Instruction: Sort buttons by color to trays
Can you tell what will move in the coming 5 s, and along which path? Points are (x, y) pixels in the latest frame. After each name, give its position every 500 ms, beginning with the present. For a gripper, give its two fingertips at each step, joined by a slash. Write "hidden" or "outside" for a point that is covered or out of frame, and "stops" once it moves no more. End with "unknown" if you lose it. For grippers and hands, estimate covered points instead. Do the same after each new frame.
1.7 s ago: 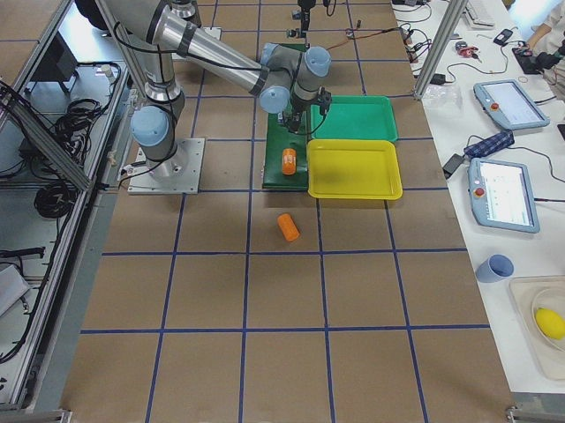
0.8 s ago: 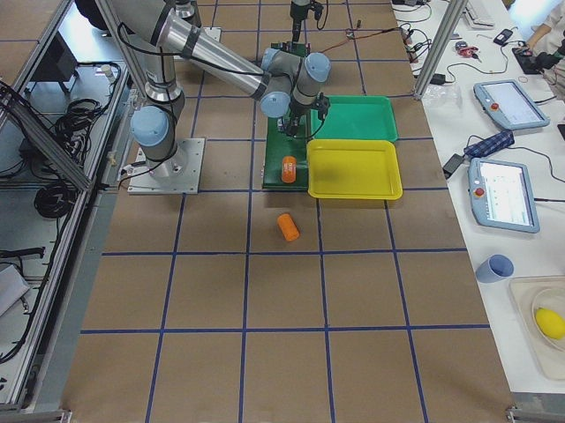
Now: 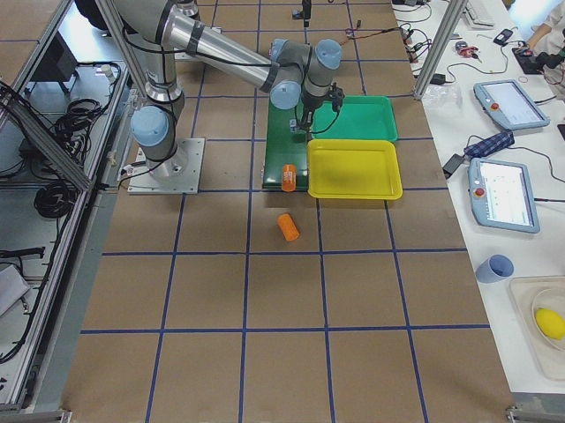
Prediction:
plain orange cylinder: (288, 226) (281, 234) (272, 243) (260, 251) stops
orange cylinder with white print: (289, 178) (295, 203) (301, 219) (308, 217) stops
yellow push button: (299, 125) (325, 147) (342, 164) (344, 172) stops
yellow push button: hidden hidden hidden hidden hidden hidden (290, 107) (290, 111) (290, 115) (290, 119) (290, 123)
green push button: (299, 15) (299, 15) (299, 15) (299, 15) (302, 13) (305, 12) (308, 12) (304, 23) (300, 33) (297, 38) (296, 41)
robot's left gripper: (305, 17)/(307, 26) (302, 3)/(304, 12) (299, 7)/(302, 15) (299, 8)/(302, 18) (299, 13)/(301, 21) (302, 16)/(302, 20) (310, 12)/(311, 17) (311, 23)/(313, 27) (300, 36)/(301, 41) (297, 39)/(298, 44) (295, 39)/(296, 44)
robot's right gripper: (305, 122)/(304, 128) (341, 142)/(341, 149) (346, 150)/(345, 163) (327, 136)/(325, 156) (302, 126)/(299, 146) (293, 120)/(290, 141) stops

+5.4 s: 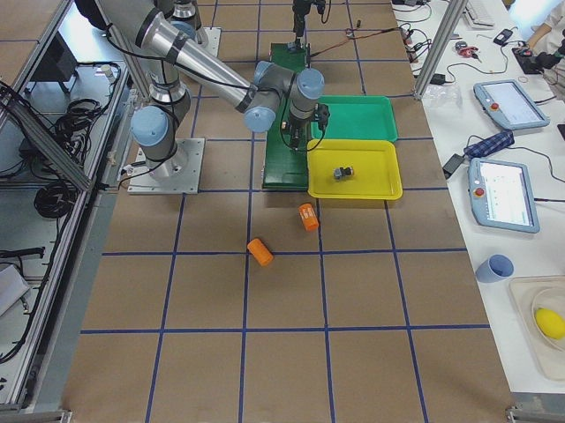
yellow push button: (290, 126) (290, 130) (291, 133) (299, 136) (328, 143) (339, 152) (338, 158) stops
green push button: hidden hidden hidden hidden hidden hidden (284, 108) hidden hidden (284, 123) (284, 126)
green push button: (296, 47) (296, 50) (296, 53) (296, 55) (296, 58) (296, 62) (296, 63) hidden hidden hidden hidden
robot's left gripper: (296, 32)/(298, 42) (301, 9)/(303, 19) outside outside outside outside stops
robot's right gripper: (293, 124)/(292, 144) (294, 124)/(292, 144) (294, 127)/(292, 145) (301, 130)/(301, 139) (333, 138)/(333, 147) (339, 139)/(340, 154) (327, 124)/(327, 145) (301, 126)/(301, 147) (298, 125)/(297, 146) (296, 123)/(295, 144) (295, 123)/(293, 144)

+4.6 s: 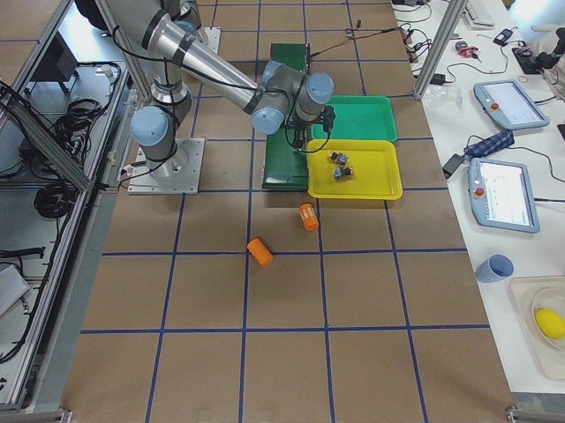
green push button: (284, 123) (284, 127) (284, 131) (284, 135) (283, 139) (283, 143) (292, 138) (303, 133) (320, 130) (336, 128) (337, 128)
robot's right gripper: (296, 122)/(294, 144) (295, 123)/(293, 144) (293, 123)/(292, 145) (293, 124)/(292, 145) (291, 127)/(290, 147) (289, 131)/(288, 149) (289, 137)/(289, 146) (315, 124)/(314, 133) (340, 114)/(339, 123) (341, 114)/(339, 131) (318, 115)/(316, 135)

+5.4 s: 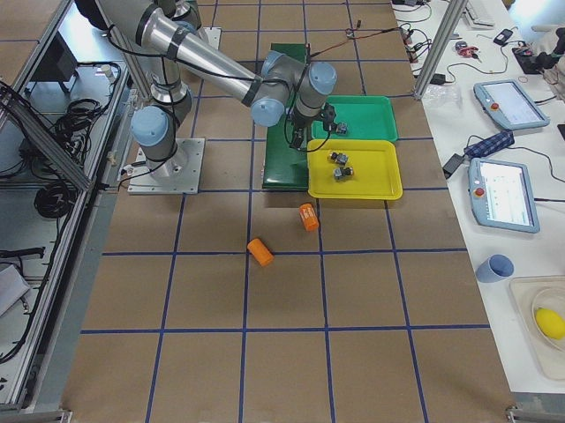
green push button: (296, 114) (295, 118) (295, 122) (295, 126) (295, 130) (295, 134) (295, 138) (295, 142) (297, 143) (307, 138) (326, 123)
robot's right gripper: (294, 125)/(292, 146) (293, 124)/(291, 146) (297, 126)/(295, 148) (295, 128)/(293, 150) (294, 129)/(292, 151) (294, 129)/(292, 151) (293, 129)/(291, 151) (292, 130)/(290, 152) (288, 139)/(287, 155) (291, 146)/(291, 155) (320, 117)/(320, 127)

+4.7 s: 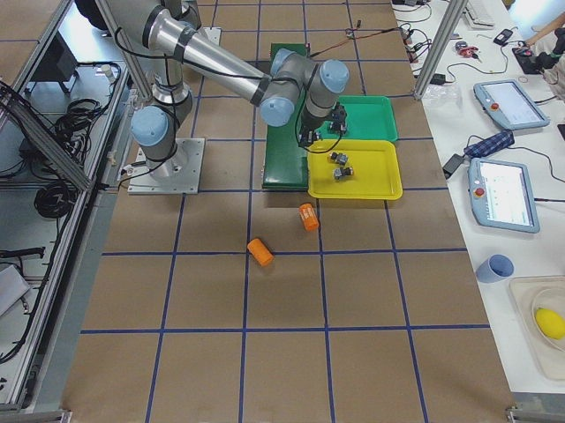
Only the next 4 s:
green push button: (312, 136) (339, 112) (350, 106) (350, 112) (350, 117) stops
robot's right gripper: (303, 134)/(302, 144) (334, 102)/(334, 111) (345, 104)/(343, 113) (346, 96)/(344, 114) (314, 84)/(315, 101) (305, 54)/(305, 72) stops

